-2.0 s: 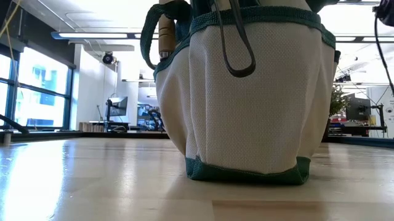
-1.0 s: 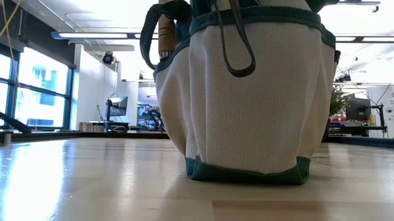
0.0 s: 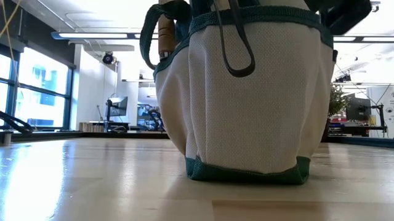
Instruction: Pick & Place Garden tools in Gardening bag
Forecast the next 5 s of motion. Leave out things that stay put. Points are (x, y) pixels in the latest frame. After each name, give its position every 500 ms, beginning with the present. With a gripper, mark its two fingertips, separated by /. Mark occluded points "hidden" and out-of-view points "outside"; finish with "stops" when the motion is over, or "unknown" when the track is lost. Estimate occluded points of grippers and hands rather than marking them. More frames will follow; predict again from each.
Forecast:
canvas gardening bag with green trim: (244, 83) (244, 83) (240, 83) (237, 84) (233, 85) (233, 86) (234, 87) (225, 89) (214, 92) stops
wooden-handled garden trowel: hidden (339, 21) (324, 24) (309, 26) (294, 28) (292, 32) (289, 36) (276, 39) (262, 43) (263, 47) (266, 50)
right gripper: (320, 28)/(332, 33) (314, 40)/(332, 47) (303, 36)/(323, 45) (291, 32)/(314, 43) (280, 28)/(305, 41) (277, 31)/(308, 48) (274, 34)/(311, 55) (260, 35)/(296, 60) (246, 37)/(281, 60) (246, 38)/(286, 65) (252, 38)/(294, 68)

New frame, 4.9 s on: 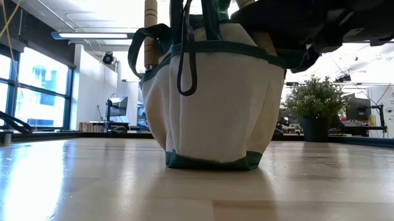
canvas gardening bag with green trim: (212, 93) (212, 93) (219, 91) (230, 90) (244, 90) (264, 91) (266, 90) (281, 90) (271, 91) (255, 94) (261, 92)
wooden-handled garden trowel: (266, 50) (267, 51) (280, 50) (294, 49) (311, 49) (339, 48) hidden (324, 11) (308, 7) (287, 12) (288, 9)
right gripper: (249, 40)/(294, 70) (263, 30)/(295, 58) (283, 23)/(308, 50) (299, 25)/(328, 52) (314, 26)/(350, 49) (334, 23)/(372, 42) (319, 31)/(349, 50) (335, 33)/(363, 51) (314, 29)/(341, 47) (292, 32)/(315, 51) (298, 24)/(320, 43)

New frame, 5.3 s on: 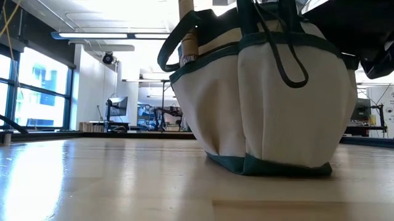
canvas gardening bag with green trim: (265, 91) (267, 91) (267, 91) (267, 91) (267, 91) (268, 90) (271, 89) (281, 84) (285, 82) (287, 81) (292, 77)
right gripper: (302, 18)/(323, 38) (305, 14)/(326, 36) (305, 14)/(326, 36) (305, 13)/(326, 35) (305, 12)/(326, 34) (306, 11)/(327, 33) (308, 7)/(329, 29) (317, 1)/(339, 21) outside outside outside

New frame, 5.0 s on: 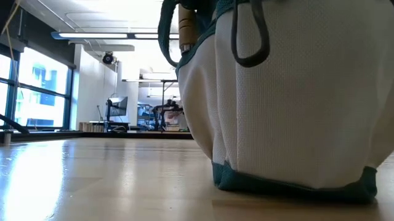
canvas gardening bag with green trim: (292, 77) (284, 72) (285, 73) (289, 76) stops

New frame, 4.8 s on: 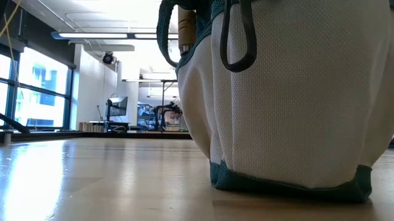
canvas gardening bag with green trim: (289, 76) (289, 76) (289, 76) (289, 76) (289, 76) (288, 77) (284, 82) (280, 87) (280, 88) stops
wooden-handled garden trowel: hidden hidden hidden hidden hidden hidden hidden (340, 75) (348, 48) (357, 22) (354, 6)

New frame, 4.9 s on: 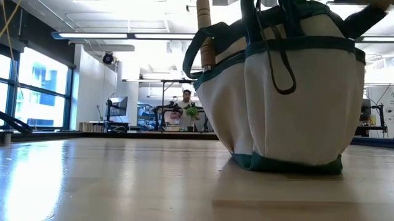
canvas gardening bag with green trim: (281, 90) (276, 91) (270, 91) (261, 92) (254, 91) (249, 91) (247, 90) (250, 91) (255, 91) (260, 92) (260, 92)
wooden-handled garden trowel: (363, 1) (317, 26) (295, 20) (280, 21) (265, 23) (259, 24) (259, 25) hidden hidden hidden hidden
right gripper: outside (317, 12)/(329, 31) (292, 12)/(305, 29) (277, 15)/(289, 32) (262, 18)/(274, 34) (254, 17)/(266, 33) (253, 14)/(269, 34) outside outside outside outside

